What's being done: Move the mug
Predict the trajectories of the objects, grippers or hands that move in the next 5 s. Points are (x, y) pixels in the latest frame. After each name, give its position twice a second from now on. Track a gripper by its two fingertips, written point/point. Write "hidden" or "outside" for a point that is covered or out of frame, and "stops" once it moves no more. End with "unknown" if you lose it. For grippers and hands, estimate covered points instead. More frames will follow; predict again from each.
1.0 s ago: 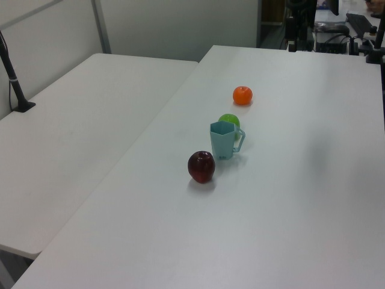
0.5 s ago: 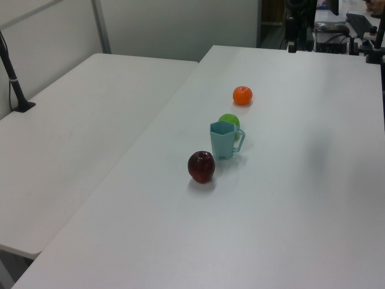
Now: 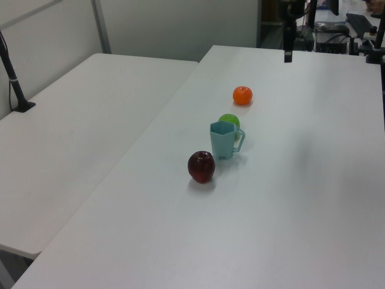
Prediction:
teal hexagonal mug: (225, 140) (225, 140) (225, 140) (225, 140) (225, 140) (223, 140) (221, 132) (240, 95) (264, 90) (272, 109) (269, 117)
gripper: (289, 50)/(287, 62) (259, 80)/(259, 93) (245, 112)/(247, 127) (245, 121)/(248, 135) (242, 131)/(245, 142) (242, 138)/(244, 142) (241, 133)/(241, 137) (261, 95)/(261, 98) (286, 88)/(285, 91) (293, 106)/(292, 109) (290, 117)/(289, 120)

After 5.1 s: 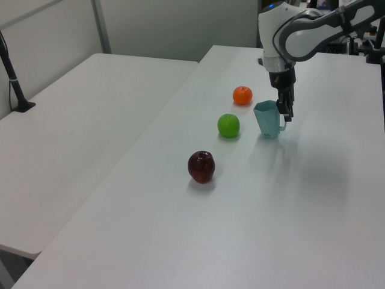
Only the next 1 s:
gripper: (290, 117)/(288, 121) (290, 116)/(287, 125) (291, 81)/(284, 94)

